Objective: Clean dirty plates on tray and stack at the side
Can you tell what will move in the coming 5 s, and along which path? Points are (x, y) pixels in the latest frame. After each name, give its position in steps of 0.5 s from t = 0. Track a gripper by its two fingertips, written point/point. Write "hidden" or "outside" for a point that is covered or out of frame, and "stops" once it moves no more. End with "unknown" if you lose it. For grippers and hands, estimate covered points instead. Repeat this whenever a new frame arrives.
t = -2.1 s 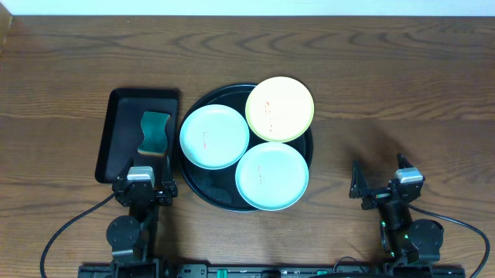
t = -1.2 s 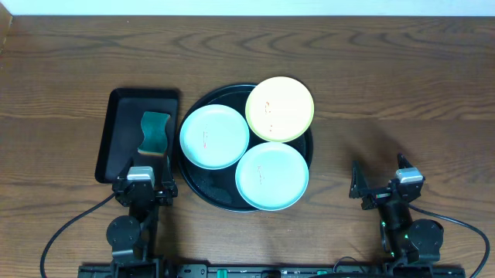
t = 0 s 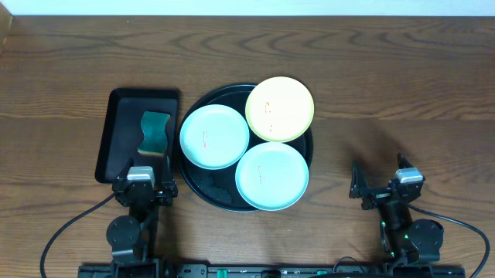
robot's left gripper: (134, 158)/(166, 158) (134, 158)/(166, 158) (136, 161)/(167, 161) (130, 150)/(164, 151) (129, 137)/(162, 137) (145, 125)/(174, 124) (138, 122)/(168, 118) (117, 123)/(149, 116) stops
robot's right gripper: (355, 160)/(396, 154) (355, 160)/(396, 154) (355, 158)/(397, 152) (357, 143)/(401, 132) (342, 121)/(379, 113) (333, 106)/(367, 99) (302, 109)/(331, 106) (258, 94)/(289, 90) (230, 115)/(238, 113) (245, 130)/(253, 129) (247, 137)/(253, 137)

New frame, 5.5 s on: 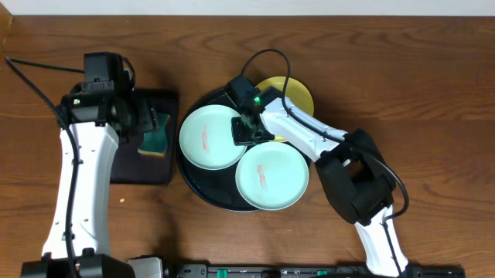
green sponge: (154, 134) (154, 134) (151, 128) (148, 122) (145, 115) (143, 115) (145, 115) (157, 119) (182, 129) (207, 140) (209, 140)
robot's left gripper: (118, 125)/(150, 119) (135, 132)/(163, 128) (143, 136)/(165, 135) (156, 137)/(158, 137) (144, 118)/(147, 118) (141, 118)/(143, 117) (141, 118)/(143, 117) (169, 120)/(171, 120) (205, 141)/(207, 141) (206, 141)/(208, 140) (210, 142)/(212, 142)

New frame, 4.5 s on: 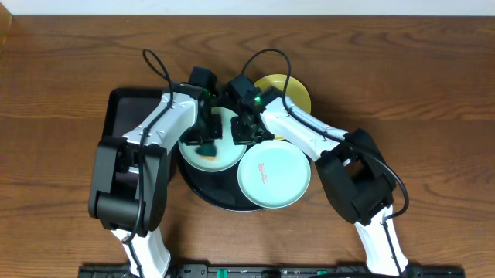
green sponge: (207, 140) (209, 140) (209, 130) (213, 142) (208, 124) (158, 101) stops
light blue plate: (213, 139) (213, 139) (213, 139) (213, 141) (213, 141) (212, 141) (219, 127) (225, 114) (235, 109) (249, 104) (335, 94)
robot's left gripper: (206, 141)/(208, 140) (210, 142)/(212, 142) (207, 131)/(209, 131) (215, 145)/(217, 145) (208, 126)/(210, 126) (156, 103)/(159, 103) stops
robot's right gripper: (246, 139)/(246, 139) (246, 139)/(246, 139) (246, 139)/(246, 139) (246, 139)/(246, 139) (246, 139)/(246, 139) (245, 134)/(245, 134) (249, 111)/(249, 111) (244, 108)/(244, 108) (245, 112)/(245, 112) (276, 95)/(276, 95) (384, 91)/(384, 91)

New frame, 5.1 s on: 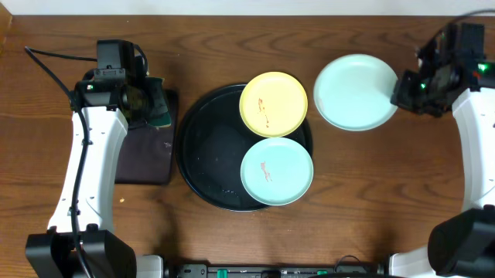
green sponge: (158, 103) (158, 103) (158, 103) (158, 103) (158, 103) (158, 103) (158, 103) (159, 107) (177, 111) (197, 132) (213, 153)
light blue plate: (356, 92) (353, 130) (355, 138) stops
light blue plate: (277, 171) (277, 171) (277, 171) (277, 171) (277, 171) (276, 171) (268, 174) (234, 162) (229, 158) stops
robot's left gripper: (155, 106)/(158, 105) (155, 106)/(158, 105) (155, 106)/(158, 105) (155, 106)/(158, 105) (155, 106)/(158, 105) (156, 106)/(158, 105) (156, 106)/(158, 105) (157, 110)/(159, 109) (173, 112)/(175, 112) (203, 140)/(205, 140) (211, 157)/(213, 156)
robot's right gripper: (395, 99)/(395, 99) (388, 137)/(388, 137) (390, 146)/(392, 146) (385, 149)/(390, 151) (340, 143)/(346, 144) (308, 166)/(315, 166) (303, 168)/(303, 168) (263, 158)/(263, 158) stops

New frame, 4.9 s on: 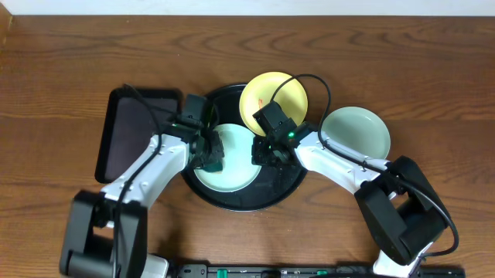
green sponge: (212, 152) (216, 154) (219, 155) (217, 154) (197, 147) (175, 138) (153, 128) stops
light blue plate: (227, 158) (228, 158) (230, 158) (229, 157) (229, 156) (234, 156) (239, 156) (245, 130) (249, 113) (256, 108) (284, 108)
robot's left gripper: (210, 154)/(213, 154) (215, 158)/(218, 157) (225, 159)/(227, 160) (218, 159)/(220, 159) (198, 144)/(200, 144) (165, 125)/(167, 124) (144, 128)/(146, 127) stops
robot's right gripper: (260, 157)/(260, 157) (260, 157)/(260, 157) (263, 155)/(263, 155) (262, 155)/(262, 155) (260, 155)/(260, 155) (259, 153)/(259, 153) (268, 141)/(268, 141) (283, 121)/(283, 121) (271, 112)/(271, 112) (276, 106)/(276, 106) (277, 119)/(277, 119)

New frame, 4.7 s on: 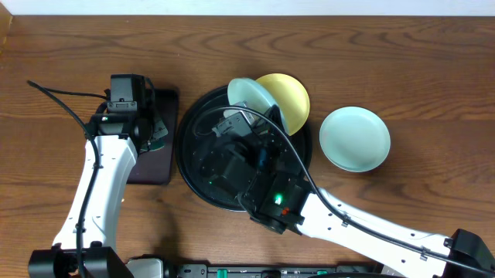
green sponge: (154, 131) (154, 131) (154, 131) (154, 131) (154, 132) (154, 132) (154, 132) (154, 132) (154, 132) (154, 132) (171, 127)
light blue plate: (258, 108) (302, 109) (346, 109) (369, 117) (361, 135) (354, 138) stops
yellow plate: (275, 107) (275, 107) (275, 107) (275, 107) (275, 107) (275, 107) (275, 107) (275, 107) (278, 103) (246, 118) (241, 131)
robot's right gripper: (275, 110)/(275, 110) (282, 118)/(282, 118) (370, 105)/(370, 105) (411, 129)/(411, 129) (395, 145)/(396, 146) (360, 123)/(388, 131) (318, 81)/(352, 80) (302, 88)/(316, 86) (306, 95)/(306, 95) (277, 106)/(277, 106) (269, 129)/(269, 129)

